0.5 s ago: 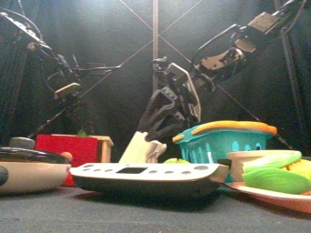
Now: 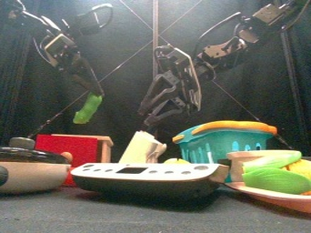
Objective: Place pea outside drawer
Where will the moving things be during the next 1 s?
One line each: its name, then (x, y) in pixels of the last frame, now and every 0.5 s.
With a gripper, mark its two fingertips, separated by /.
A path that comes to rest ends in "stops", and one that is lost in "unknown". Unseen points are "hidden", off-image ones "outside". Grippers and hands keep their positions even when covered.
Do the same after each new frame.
left gripper: (103, 94)/(99, 96) (112, 106)/(108, 108) (113, 117)/(109, 119)
right gripper: (140, 113)/(146, 125) (146, 106)/(151, 116) (149, 111)/(154, 121)

